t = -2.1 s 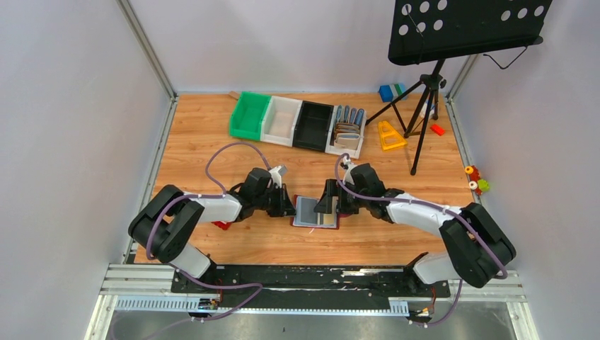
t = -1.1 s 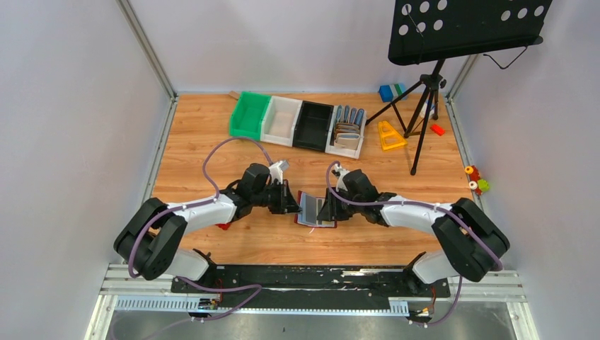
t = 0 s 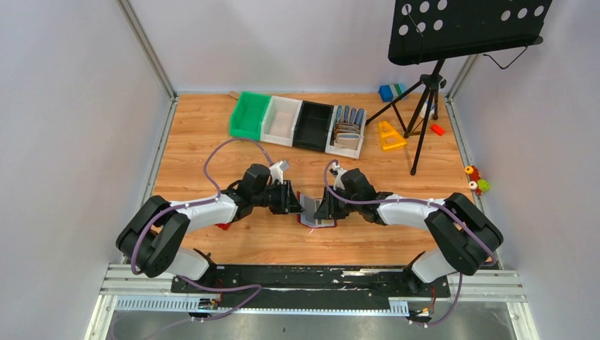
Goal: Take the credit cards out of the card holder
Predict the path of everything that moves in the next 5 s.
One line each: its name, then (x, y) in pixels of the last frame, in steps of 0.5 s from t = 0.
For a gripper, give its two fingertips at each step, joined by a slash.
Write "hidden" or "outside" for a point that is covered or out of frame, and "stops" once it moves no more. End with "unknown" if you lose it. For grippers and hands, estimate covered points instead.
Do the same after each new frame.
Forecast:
robot's left gripper: (301, 211)/(305, 211) (306, 210)/(306, 210) (300, 207)/(300, 207) (301, 209)/(301, 209) (307, 210)/(307, 210) (302, 209)/(302, 209) (299, 217)/(302, 217) (309, 216)/(309, 216) (309, 209)/(309, 209) (310, 202)/(310, 202) (309, 201)/(309, 201)
robot's right gripper: (315, 216)/(319, 216) (314, 216)/(319, 215) (312, 213)/(326, 213) (310, 213)/(326, 213) (309, 213)/(324, 214) (325, 213)/(335, 213) (325, 215)/(326, 215) (321, 217)/(322, 217) (322, 212)/(328, 212) (322, 206)/(325, 207) (321, 203)/(322, 204)

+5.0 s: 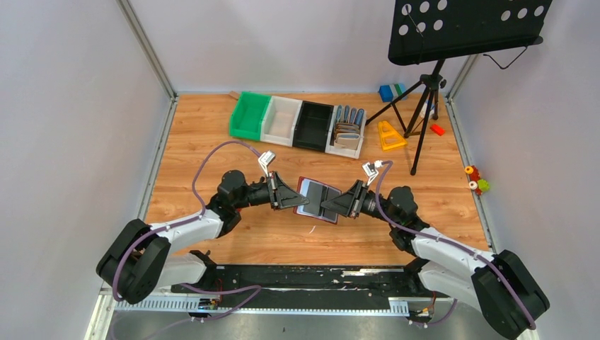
red card holder: (318, 200) (318, 200) (320, 199) (311, 205) (303, 212) (300, 213) stops
black credit card: (327, 203) (328, 203) (331, 202) (335, 199) (331, 190) (303, 147) (281, 115) (280, 116) (285, 128) stops
dark grey credit card: hidden hidden hidden (320, 210) (313, 213) (310, 215) stops
robot's left gripper: (309, 201)/(309, 201) (309, 200)/(309, 200) (308, 200)/(308, 200) (303, 202)/(303, 202) (287, 209)/(288, 209) (283, 211)/(283, 211) (282, 214)/(282, 214) stops
robot's right gripper: (321, 203)/(322, 204) (320, 204)/(321, 205) (320, 203)/(320, 203) (336, 207)/(336, 207) (336, 195)/(337, 195) (310, 143)/(310, 143) (286, 119)/(287, 119) (282, 116)/(283, 117) (283, 117)/(292, 120) (300, 149)/(315, 149) (319, 207)/(336, 205)

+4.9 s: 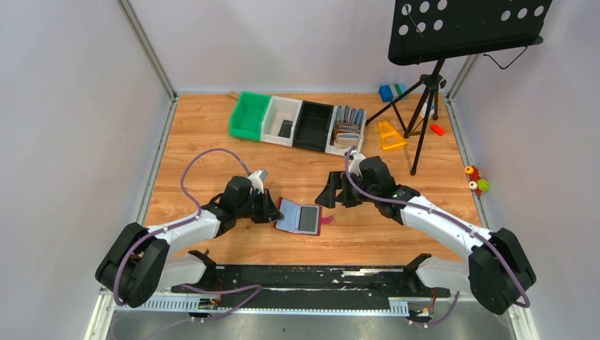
red card holder: (299, 217) (298, 217) (300, 212) (305, 198) (309, 197) (314, 201) (313, 205) (307, 206) (304, 206) (303, 209) (308, 215)
dark grey credit card: (307, 219) (307, 219) (310, 213) (318, 199) (322, 199) (325, 202) (324, 204) (319, 205) (316, 205) (315, 207) (317, 213)
robot's left gripper: (282, 216)/(282, 216) (280, 220)/(287, 220) (292, 217)/(292, 217) (299, 203)/(299, 203) (300, 203)/(300, 203) (292, 199)/(299, 199) (296, 206)/(300, 208) (308, 212)/(310, 213) (309, 213)/(309, 213) (308, 214)/(308, 214) (306, 220)/(306, 220)
robot's right gripper: (316, 201)/(335, 199) (318, 224)/(333, 223) (315, 225)/(333, 224) (319, 212)/(332, 214) (326, 206)/(328, 206) (328, 209)/(329, 208) (329, 212)/(330, 212) (322, 211)/(322, 211) (322, 212)/(322, 212) (320, 213)/(320, 213) (320, 218)/(321, 218)

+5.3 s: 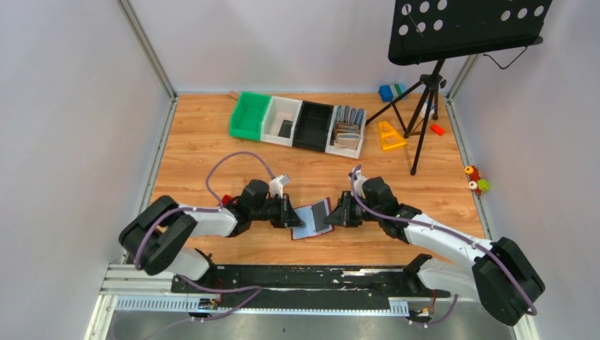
red card holder: (311, 219) (314, 222) (314, 222) (313, 213) (309, 209) (306, 209) (307, 208) (319, 208) (331, 209) (339, 210) (345, 208)
dark grey credit card: (320, 216) (323, 220) (323, 219) (320, 210) (317, 208) (314, 209) (312, 208) (307, 194) (302, 175) (291, 141) (283, 111)
robot's left gripper: (305, 224)/(305, 224) (308, 227)/(308, 227) (306, 226)/(306, 226) (301, 220)/(301, 220) (306, 214)/(307, 214) (309, 212)/(309, 212) (306, 210)/(306, 210) (303, 209)/(303, 209) (297, 181)/(297, 181) (285, 134)/(285, 134) (281, 117)/(281, 117)
robot's right gripper: (325, 222)/(326, 222) (323, 226)/(330, 225) (325, 228)/(329, 228) (326, 218)/(328, 218) (320, 218)/(321, 218) (318, 218)/(319, 218) (319, 216)/(320, 216) (328, 214)/(329, 214) (340, 216)/(341, 217) (347, 216)/(349, 216) (353, 218)/(355, 218)

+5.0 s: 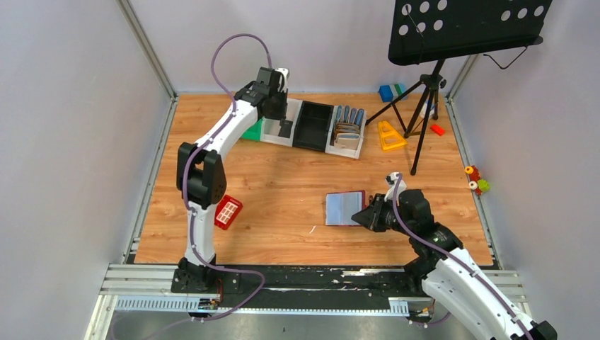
red card holder: (345, 208) (344, 209) (341, 207) (339, 205) (331, 203) (321, 204) (315, 209) (310, 213) (306, 215) (307, 219) (309, 222)
dark grey credit card: (283, 110) (283, 127) stops
robot's left gripper: (281, 116)/(281, 116) (281, 130)/(286, 130) (266, 128)/(282, 130) (272, 176)/(291, 180) (276, 205)/(292, 206) (288, 205)/(297, 208) (303, 210)/(303, 210) (295, 216)/(295, 216) (294, 216)/(294, 216) (284, 214)/(302, 221) (291, 213)/(311, 221)
robot's right gripper: (353, 218)/(354, 218) (353, 218)/(354, 218) (353, 217)/(354, 218) (348, 214)/(349, 214) (344, 213)/(346, 213) (334, 213)/(334, 213) (330, 215)/(335, 215) (345, 213)/(364, 213) (339, 220)/(356, 218) (329, 220)/(345, 216) (326, 213)/(339, 210)

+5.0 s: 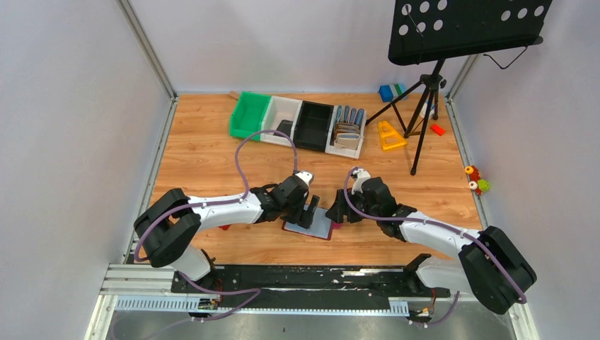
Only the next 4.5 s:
red card holder: (308, 222) (310, 222) (314, 223) (320, 227) (321, 227) (319, 225) (318, 218) (315, 209) (314, 201) (312, 202)
robot's left gripper: (290, 213)/(311, 221) (293, 212)/(313, 221) (303, 212)/(309, 214) (309, 221)/(318, 222) (314, 227)/(321, 227) (299, 222)/(312, 222) (288, 210)/(308, 215) (292, 191)/(314, 199) (280, 200)/(302, 203) (294, 196)/(308, 197)
robot's right gripper: (326, 214)/(340, 211) (328, 220)/(341, 219) (332, 228)/(343, 229) (333, 224)/(339, 225) (334, 222)/(335, 222) (335, 215)/(336, 215) (328, 202)/(329, 202) (327, 193)/(329, 193) (325, 184)/(327, 184) (308, 196)/(326, 194)

